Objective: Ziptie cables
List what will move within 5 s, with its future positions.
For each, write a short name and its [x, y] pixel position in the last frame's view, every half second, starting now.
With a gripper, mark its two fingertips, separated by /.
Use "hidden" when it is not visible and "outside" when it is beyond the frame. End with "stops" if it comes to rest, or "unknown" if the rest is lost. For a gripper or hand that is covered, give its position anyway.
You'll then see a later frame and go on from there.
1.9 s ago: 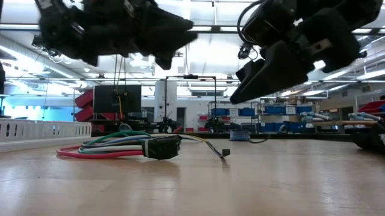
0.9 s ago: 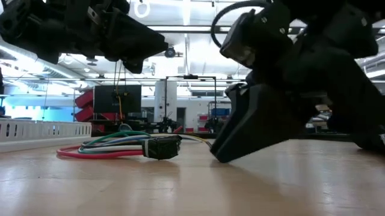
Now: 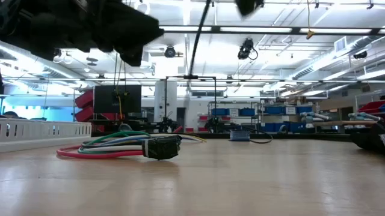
black zip tie: [201, 29] [212, 147] [214, 148] [214, 148] [212, 148] [212, 148] hidden hidden hidden hidden hidden
robot's left gripper: [162, 26]/[157, 19] [168, 3]/outside outside [167, 2]/outside [168, 0]/outside outside outside outside outside outside outside
robot's right gripper: outside outside [211, 85]/[212, 86] [209, 117]/[220, 123] [212, 147]/[225, 152] [229, 165]/[230, 165] [257, 90]/[257, 90] [256, 48]/[256, 48] outside outside outside

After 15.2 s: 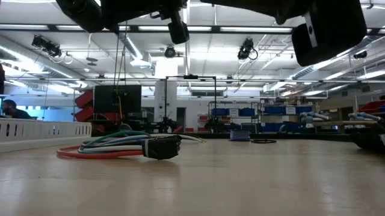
black zip tie: hidden hidden hidden hidden hidden [221, 4] [205, 3] [185, 3] [177, 5] stops

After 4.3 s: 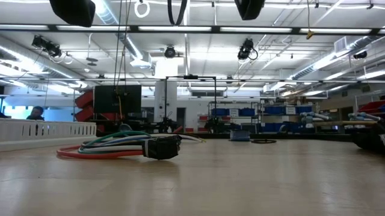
black zip tie: [177, 7] [178, 7] [179, 7] [180, 9] [182, 15] [182, 10] [181, 12] stops

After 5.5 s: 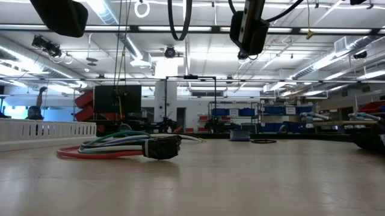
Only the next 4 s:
black zip tie: [180, 14] [180, 13] [182, 14] [181, 14] [181, 15] [172, 21] [163, 25] [165, 17] [198, 18]
robot's left gripper: outside outside outside outside outside outside outside outside [202, 13]/[202, 13]

